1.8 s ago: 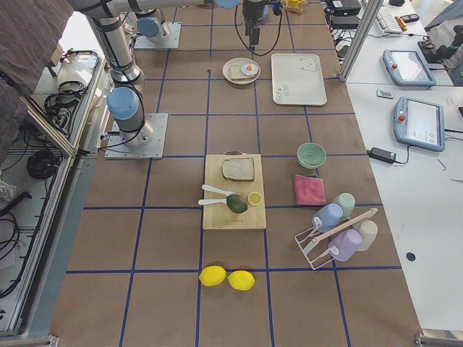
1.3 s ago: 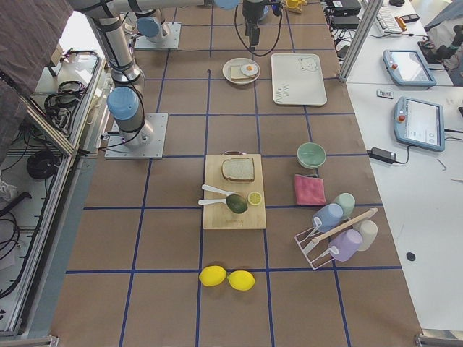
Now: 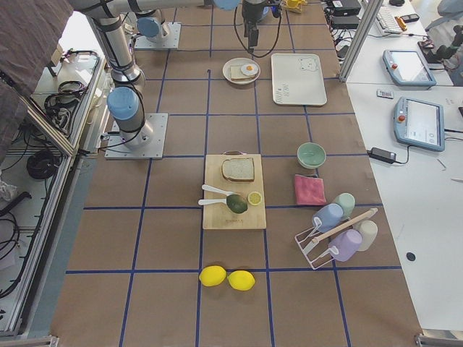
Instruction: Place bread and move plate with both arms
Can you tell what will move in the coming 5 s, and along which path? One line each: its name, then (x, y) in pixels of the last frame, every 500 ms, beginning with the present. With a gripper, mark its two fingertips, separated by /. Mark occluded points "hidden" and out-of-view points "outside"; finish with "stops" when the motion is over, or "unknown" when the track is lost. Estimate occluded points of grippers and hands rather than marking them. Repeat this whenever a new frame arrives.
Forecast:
bread slice with brown crust: (238, 169) (238, 169) (238, 169) (238, 169) (238, 169) (238, 169) (238, 169) (238, 169) (237, 170) (240, 161) (245, 123)
robot's right gripper: (247, 38)/(250, 52) (247, 38)/(250, 52) (248, 41)/(251, 55) (248, 84)/(249, 97) (249, 129)/(250, 143) (244, 153)/(247, 168) (241, 158)/(244, 172) (239, 163)/(241, 173) (240, 168)/(240, 170) (243, 162)/(243, 164) (249, 125)/(250, 126)

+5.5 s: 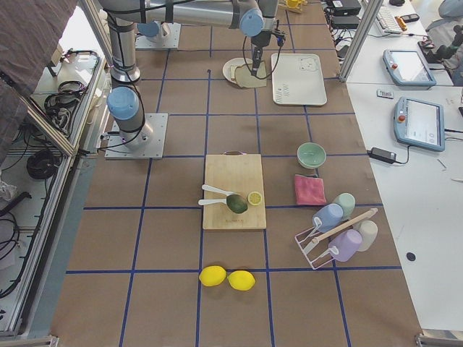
bread slice with brown crust: (250, 75) (247, 69) (243, 62) (245, 66) stops
robot's left gripper: outside outside outside outside outside outside outside outside outside (241, 3)/(244, 12) (245, 22)/(247, 30)
robot's right gripper: (254, 75)/(254, 76) (242, 60)/(241, 61) (245, 61)/(245, 62) (248, 65)/(248, 66) (247, 66)/(247, 67) (247, 59)/(246, 66) (251, 49)/(249, 59) (259, 48)/(259, 61) (257, 44)/(261, 58) (250, 33)/(255, 46) (249, 34)/(253, 47)

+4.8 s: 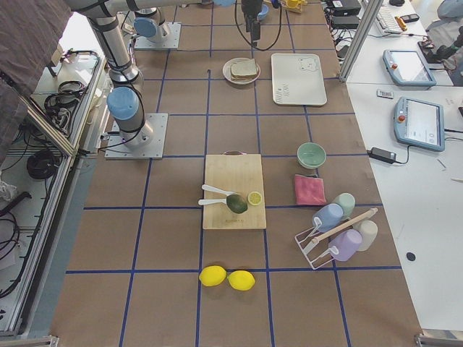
bread slice with brown crust: (244, 69) (244, 69) (244, 69) (244, 69) (244, 68) (244, 68) (247, 67) (252, 63) (261, 61) (276, 61) (285, 64)
round cream plate: (241, 71) (241, 71) (241, 71) (241, 71) (241, 71) (241, 70) (244, 69) (249, 66) (258, 63) (273, 62) (282, 65)
bread slice with fried egg: (243, 72) (243, 72) (243, 72) (243, 71) (243, 71) (244, 71) (246, 70) (251, 67) (261, 65) (276, 64) (284, 67)
robot's left gripper: (245, 14)/(247, 23) (245, 32)/(247, 40) (243, 46)/(244, 54) (243, 53)/(243, 59) (242, 57)/(242, 61) (242, 59)/(242, 62) (243, 60)/(244, 60) (249, 55)/(249, 55) (257, 49)/(257, 50) (274, 49)/(274, 49) (283, 57)/(283, 58)

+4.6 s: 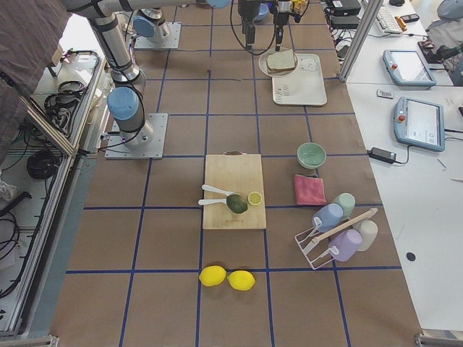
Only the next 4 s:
bread slice with brown crust: (281, 61) (286, 65) (292, 70) (298, 74) stops
round cream plate: (278, 62) (284, 67) (289, 71) (295, 75) stops
bread slice with fried egg: (280, 64) (286, 69) (291, 73) (297, 77) stops
robot's left gripper: (278, 51)/(278, 51) (285, 60)/(285, 60) (290, 63)/(290, 63) (294, 63)/(295, 63) (294, 54)/(296, 58) (289, 28)/(291, 34) outside/(273, 5) outside outside

